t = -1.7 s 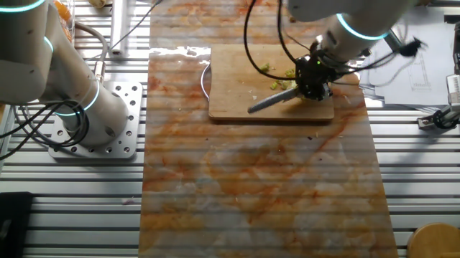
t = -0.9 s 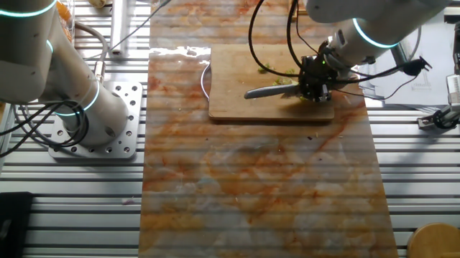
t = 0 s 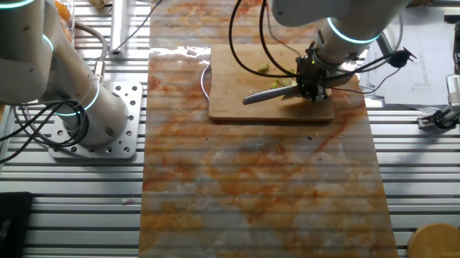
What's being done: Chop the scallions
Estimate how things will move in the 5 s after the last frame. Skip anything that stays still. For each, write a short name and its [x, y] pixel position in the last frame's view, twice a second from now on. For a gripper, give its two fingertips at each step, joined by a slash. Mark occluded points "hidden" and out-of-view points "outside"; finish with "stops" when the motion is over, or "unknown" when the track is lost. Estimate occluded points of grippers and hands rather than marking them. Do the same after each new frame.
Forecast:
steel kitchen knife: [295, 90] [292, 82] [290, 75] [284, 83] [284, 85] [286, 83] [287, 81] [288, 79] [286, 77] [285, 75] [284, 72]
gripper: [299, 94]/[299, 95] [299, 87]/[299, 88] [292, 80]/[292, 80] [285, 87]/[285, 87] [287, 88]/[287, 88] [285, 75]/[286, 76] [287, 81]/[287, 82] [290, 84]/[290, 84] [288, 74]/[288, 75] [286, 73]/[286, 74] [286, 79]/[287, 79]

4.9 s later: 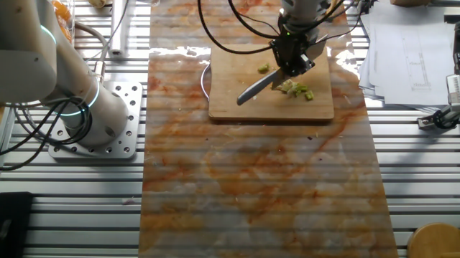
gripper: [285, 78]/[286, 78] [290, 84]/[290, 84] [291, 84]/[292, 84] [286, 69]/[287, 69] [286, 80]/[287, 81] [287, 86]/[288, 86] [287, 83]/[287, 83] [285, 76]/[285, 76] [285, 85]/[285, 85] [286, 85]/[286, 86] [277, 72]/[277, 73]

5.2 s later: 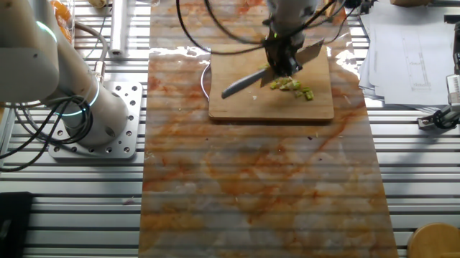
steel kitchen knife: [275, 71] [283, 75] [290, 79] [287, 82] [265, 88] [269, 88] [281, 86] [276, 87] stops
gripper: [277, 77]/[277, 78] [280, 85]/[280, 86] [292, 83]/[292, 84] [287, 85]/[287, 86] [265, 90]/[265, 90] [265, 92]/[265, 93] [283, 88]/[283, 89] [276, 90]/[276, 90] stops

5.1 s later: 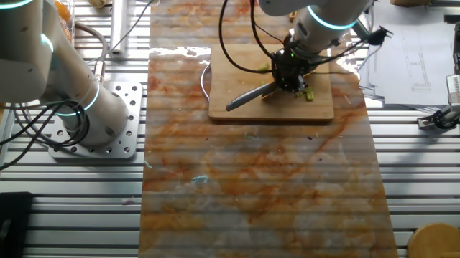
steel kitchen knife: [275, 87] [278, 90] [279, 87] [277, 72] [275, 62] [276, 63] [275, 60] [276, 61] [278, 64] [282, 71] [285, 70]
gripper: [276, 89]/[276, 89] [276, 90]/[276, 90] [280, 89]/[280, 90] [277, 75]/[277, 75] [275, 69]/[275, 70] [275, 69]/[275, 69] [274, 68]/[275, 68] [271, 57]/[272, 58] [277, 70]/[277, 70] [283, 76]/[283, 76] [285, 75]/[285, 75]

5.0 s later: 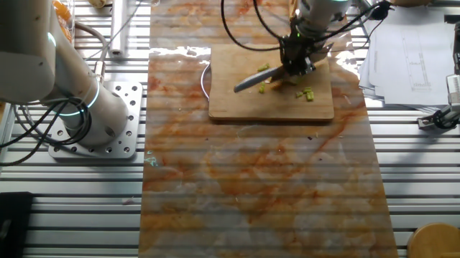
steel kitchen knife: [285, 70] [275, 54] [280, 59] [281, 65] [284, 70] stops
gripper: [285, 75]/[285, 75] [276, 59]/[276, 60] [279, 65]/[279, 65] [280, 70]/[280, 70] [285, 75]/[285, 76] [285, 78]/[285, 78] stops

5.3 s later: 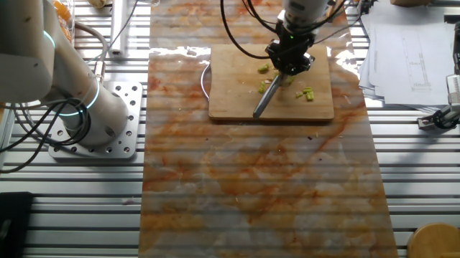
steel kitchen knife: [284, 73] [288, 68] [286, 68] [283, 68] [281, 68] [278, 65] [274, 62] [273, 65] [276, 72] [278, 71] [277, 65]
gripper: [283, 78]/[283, 78] [288, 73]/[288, 73] [290, 81]/[291, 81] [288, 80]/[289, 80] [282, 70]/[282, 71] [283, 78]/[283, 78] [282, 74]/[282, 74] [275, 71]/[275, 71] [277, 77]/[277, 77] [285, 80]/[285, 80] [276, 72]/[276, 72]

